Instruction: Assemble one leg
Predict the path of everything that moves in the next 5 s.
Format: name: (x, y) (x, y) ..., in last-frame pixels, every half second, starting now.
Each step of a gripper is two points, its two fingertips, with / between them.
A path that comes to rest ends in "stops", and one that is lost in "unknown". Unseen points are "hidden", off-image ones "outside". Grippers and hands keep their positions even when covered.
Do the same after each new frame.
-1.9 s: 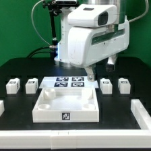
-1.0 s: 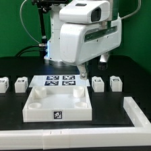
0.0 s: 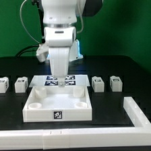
white square tabletop: (58, 103) (58, 103) (57, 105) (56, 105) (71, 109) (87, 112) (99, 114) stops
robot gripper: (61, 86)/(62, 77) (62, 98)/(62, 88) (63, 95)/(63, 91) (63, 95)/(63, 92) (75, 98)/(75, 95) (87, 101)/(87, 98) (97, 104)/(97, 101) (98, 107)/(96, 98) (99, 106)/(99, 95) (103, 95)/(113, 86) (108, 85)/(128, 76)

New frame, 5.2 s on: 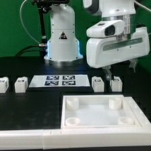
white tagged table leg: (116, 84) (116, 84) (116, 84) (116, 84) (116, 83) (116, 83) (116, 83) (118, 82) (118, 77) (117, 72) (115, 64)
robot gripper: (109, 80)/(134, 72) (103, 85)/(132, 80) (107, 83)/(135, 78) (111, 82)/(138, 78) (110, 83)/(137, 79) (107, 85)/(134, 82) (107, 86)/(133, 82) (114, 86)/(126, 84) (114, 80)/(126, 78) (114, 74)/(127, 72) (110, 62)/(125, 59)

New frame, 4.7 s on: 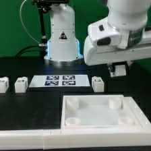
white tagged table leg: (117, 70) (114, 61) (114, 56) (116, 57) (116, 57) (123, 75) (129, 93) (128, 91) (127, 89) (127, 91) (128, 96)
robot gripper: (113, 71)/(127, 69) (108, 56)/(124, 53) (106, 46)/(124, 42) (106, 46)/(125, 42) (107, 46)/(125, 41) (114, 65)/(132, 60) (120, 84)/(138, 79) (119, 81)/(138, 76) (118, 79)/(137, 74) (119, 81)/(137, 76) (119, 85)/(138, 81)

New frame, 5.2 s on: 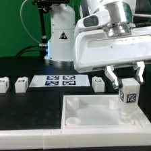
white tagged table leg: (129, 98) (128, 103) (128, 104) (129, 105) (129, 105) (129, 105) (129, 105) (129, 105) (127, 103) (129, 103) (127, 104)
robot gripper: (120, 87)/(139, 83) (119, 92)/(138, 88) (116, 94)/(141, 89) (111, 94)/(145, 89) (112, 96)/(146, 90) (114, 98)/(147, 92) (116, 99)/(143, 94) (119, 100)/(139, 97) (118, 96)/(137, 100) (123, 94)/(139, 102) (119, 95)/(145, 103)

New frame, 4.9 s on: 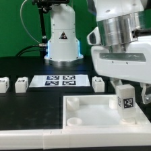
white tagged table leg: (126, 104) (129, 104) (131, 104) (128, 104) (128, 104) (128, 104) (128, 104) (128, 105) stops
robot gripper: (119, 94)/(144, 103) (118, 96)/(147, 101) (117, 99)/(150, 100) (119, 96)/(136, 103) (118, 98)/(137, 102) (115, 101)/(141, 100) (112, 105)/(146, 98) (116, 102)/(140, 102) (120, 98)/(133, 105) (116, 99)/(140, 106) (110, 101)/(145, 104)

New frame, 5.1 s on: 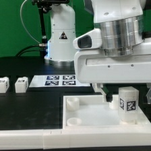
robot gripper: (109, 102)/(146, 104) (115, 103)/(144, 101) (118, 101)/(138, 104) (121, 99)/(131, 108) (114, 101)/(145, 108) (109, 105)/(145, 102) (119, 105)/(139, 103) (122, 103)/(134, 107) (122, 102)/(134, 110) (113, 104)/(149, 109) (112, 107)/(145, 103)

